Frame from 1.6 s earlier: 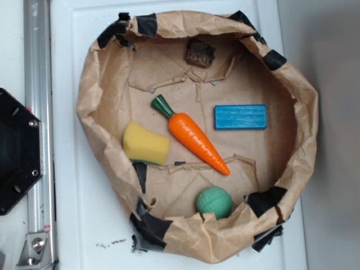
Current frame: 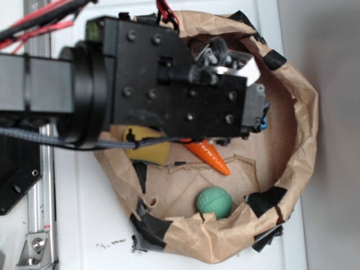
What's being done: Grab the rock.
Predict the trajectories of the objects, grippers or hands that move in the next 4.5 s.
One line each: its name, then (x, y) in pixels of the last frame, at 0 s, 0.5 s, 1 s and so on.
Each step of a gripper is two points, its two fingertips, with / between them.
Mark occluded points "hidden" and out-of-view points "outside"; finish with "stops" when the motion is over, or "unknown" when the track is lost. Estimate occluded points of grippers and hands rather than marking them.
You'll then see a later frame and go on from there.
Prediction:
brown rock: (200, 53) (200, 53) hidden hidden hidden hidden hidden hidden hidden (187, 105)
black robot gripper: (204, 66)/(251, 119) (204, 66)/(251, 119) (178, 70)/(242, 100) (166, 65)/(233, 83) (167, 56)/(232, 72) (170, 49)/(231, 63) (179, 49)/(223, 60) (185, 53)/(215, 63) (179, 78)/(207, 89) (173, 98)/(201, 111)

